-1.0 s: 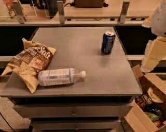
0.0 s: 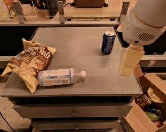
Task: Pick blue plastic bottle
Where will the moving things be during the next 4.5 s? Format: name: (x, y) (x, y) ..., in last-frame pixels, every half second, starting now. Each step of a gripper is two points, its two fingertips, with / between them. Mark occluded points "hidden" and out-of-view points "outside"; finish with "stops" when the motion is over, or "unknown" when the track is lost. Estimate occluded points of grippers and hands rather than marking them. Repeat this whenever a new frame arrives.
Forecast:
clear plastic bottle with blue label: (60, 77) (60, 77) (60, 77) (60, 77) (60, 77) (60, 77) (60, 77) (61, 75) (66, 70) (71, 60)
robot gripper: (124, 75)/(119, 31) (102, 87)/(99, 42) (82, 97)/(81, 51) (72, 99)/(72, 53) (66, 99)/(67, 55) (63, 98)/(64, 58) (62, 92)/(63, 64) (63, 85)/(64, 66) (68, 78)/(68, 63) (72, 70)/(73, 55)

